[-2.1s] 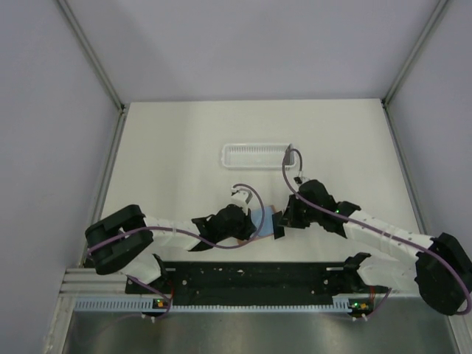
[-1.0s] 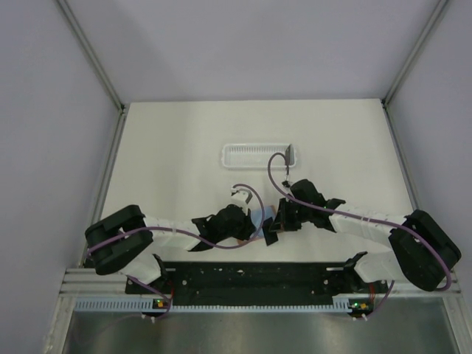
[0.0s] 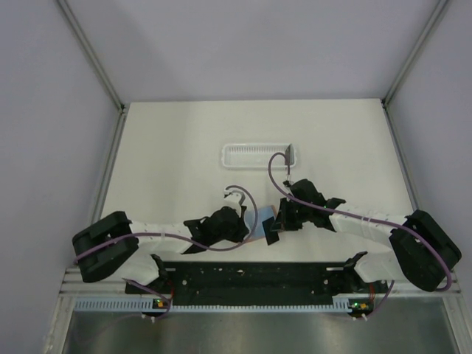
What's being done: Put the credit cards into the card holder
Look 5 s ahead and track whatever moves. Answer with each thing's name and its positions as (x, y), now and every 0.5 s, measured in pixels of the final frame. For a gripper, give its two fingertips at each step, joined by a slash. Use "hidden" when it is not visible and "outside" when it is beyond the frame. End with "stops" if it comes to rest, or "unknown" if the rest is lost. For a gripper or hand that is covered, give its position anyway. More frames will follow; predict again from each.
brown card holder with blue sleeves: (256, 223) (256, 223) (258, 224) (260, 224) (260, 224) (260, 225) (262, 224) (265, 222) stops
black credit card: (271, 231) (271, 231) (278, 228) (286, 225) (272, 219) (260, 221) (262, 223) (263, 221) (264, 219) stops
robot's left gripper: (248, 230)/(248, 230) (236, 220)/(236, 220) (252, 218)/(252, 218) (247, 227)/(247, 227) (244, 228)/(244, 228) (241, 230)/(241, 230) (240, 233)/(240, 233) (239, 233)/(239, 233) (252, 216)/(252, 216) (252, 225)/(252, 225) (250, 227)/(250, 227)
robot's right gripper: (272, 229)/(272, 229) (272, 229)/(272, 229) (273, 228)/(273, 228) (287, 225)/(287, 225) (272, 219)/(272, 219) (257, 219)/(257, 219) (264, 219)/(264, 219) (267, 218)/(267, 218) (263, 217)/(263, 217) (263, 215)/(263, 215) (267, 213)/(267, 213)

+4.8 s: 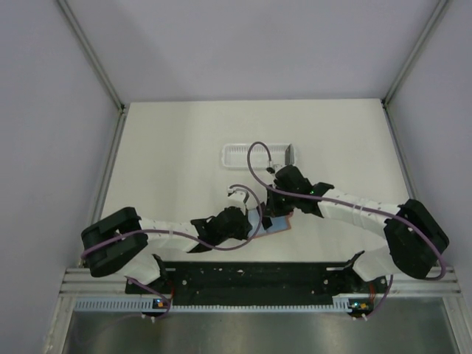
black credit card: (265, 216) (265, 217) (265, 218) (265, 218) (264, 218) (263, 219) (262, 220) (261, 222) (260, 223) (257, 224) (262, 225)
robot's left gripper: (251, 227)/(251, 227) (250, 227)/(250, 227) (250, 227)/(250, 227) (249, 227)/(249, 227) (249, 227)/(249, 227) (249, 227)/(249, 227) (248, 227)/(248, 227) (246, 227)/(246, 227) (237, 228)/(239, 228) stops
robot's right gripper: (265, 214)/(265, 214) (265, 212)/(265, 212) (266, 215)/(266, 215) (265, 215)/(265, 215) (263, 216)/(263, 216) (262, 217)/(262, 217) (261, 219)/(261, 219) (260, 220)/(260, 220) (260, 222)/(260, 222) (258, 223)/(258, 223) (255, 222)/(262, 222)

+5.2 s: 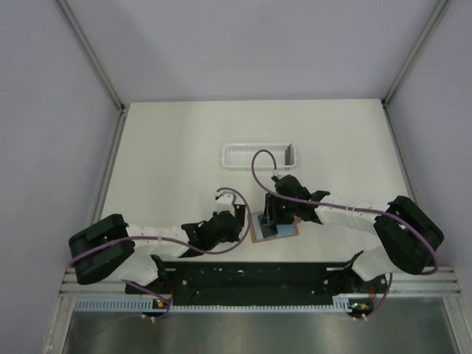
black credit card with chip: (237, 215) (237, 215) (237, 215) (237, 215) (237, 215) hidden (237, 215) (237, 216) (238, 220) (240, 228) (248, 238)
robot's left gripper: (240, 228)/(240, 228) (242, 228)/(242, 228) (250, 230)/(250, 230) (256, 230)/(256, 230) (258, 231)/(258, 231) (237, 215)/(237, 215) (220, 216)/(220, 216) (224, 217)/(224, 217) (229, 219)/(229, 219) (231, 224)/(231, 224) (239, 236)/(239, 236)
robot's right gripper: (262, 223)/(270, 223) (270, 219)/(279, 218) (281, 218)/(281, 218) (280, 223)/(280, 223) (274, 224)/(274, 224) (268, 213)/(273, 212) (247, 201)/(247, 201) (238, 199)/(238, 199) (237, 208)/(237, 208) (239, 215)/(239, 215) (242, 225)/(242, 225)

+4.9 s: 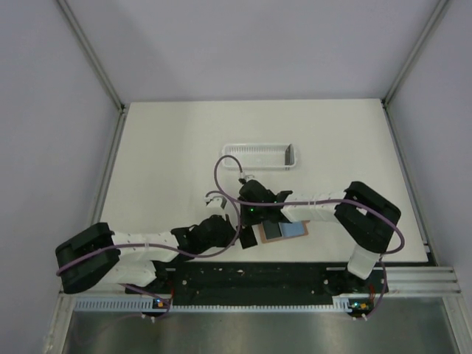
black credit card with chip: (247, 236) (250, 245) (250, 250) (250, 250) (249, 250) (251, 250) (254, 251) (255, 242) (255, 224) (246, 230) (244, 232)
robot's left gripper: (238, 235)/(238, 235) (239, 237)/(239, 237) (241, 240)/(241, 240) (240, 242)/(240, 242) (239, 245)/(239, 245) (241, 248)/(241, 248) (247, 254)/(247, 254) (226, 248)/(234, 248) (221, 230)/(233, 231) (233, 225)/(241, 229) (241, 229)/(242, 230)
robot's right gripper: (240, 223)/(240, 223) (252, 231)/(252, 231) (256, 237)/(256, 237) (262, 238)/(262, 237) (250, 257)/(259, 256) (254, 261)/(263, 263) (257, 261)/(262, 263) (259, 257)/(259, 257) (263, 235)/(263, 235) (255, 241)/(255, 241) (254, 242)/(254, 242)

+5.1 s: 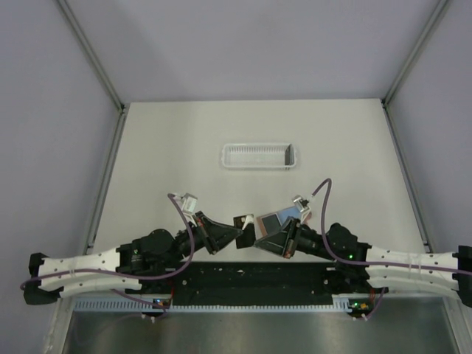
brown card holder with blue sleeves: (283, 225) (283, 225) (283, 225) (283, 225) (283, 225) (283, 225) (283, 225) (283, 225) (280, 226) (276, 231) (274, 235)
black credit card: (273, 227) (273, 227) (273, 227) (273, 227) (273, 227) (273, 227) (273, 227) (273, 227) (269, 228) (264, 232) (262, 236)
black credit card with chip: (244, 232) (250, 237) (256, 243) (255, 240) hidden hidden hidden hidden (299, 208) stops
robot's left gripper: (242, 229)/(242, 230) (249, 237)/(249, 237) (254, 240)/(254, 240) (246, 232)/(254, 239) (235, 228)/(248, 234) (235, 230)/(249, 235) (236, 232)/(249, 236) stops
robot's right gripper: (254, 242)/(254, 242) (260, 240)/(260, 236) (259, 240)/(259, 238) (258, 234)/(258, 234) (295, 207)/(295, 207) (304, 202)/(304, 202) (302, 194)/(302, 194) (300, 192)/(300, 192) (300, 202)/(300, 202) (297, 211)/(297, 211) (302, 205)/(302, 205)

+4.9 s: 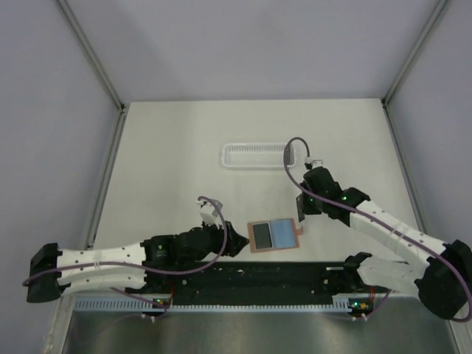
black credit card with chip: (300, 209) (299, 222) (300, 231) (298, 232) (297, 232) (295, 232) (295, 229) (292, 231) (287, 245) stops
robot's left gripper: (235, 235)/(248, 240) (264, 227)/(264, 227) (273, 234)/(273, 234) (284, 235)/(284, 235) (284, 237)/(284, 237) (278, 237)/(278, 237) (269, 240)/(269, 240) stops
robot's right gripper: (301, 207)/(301, 207) (300, 220)/(300, 220) (301, 229)/(301, 229) (299, 231)/(299, 231) (298, 230)/(298, 230) (297, 230)/(297, 230) (296, 230)/(296, 230) (291, 231)/(291, 231) (287, 244)/(287, 244) stops

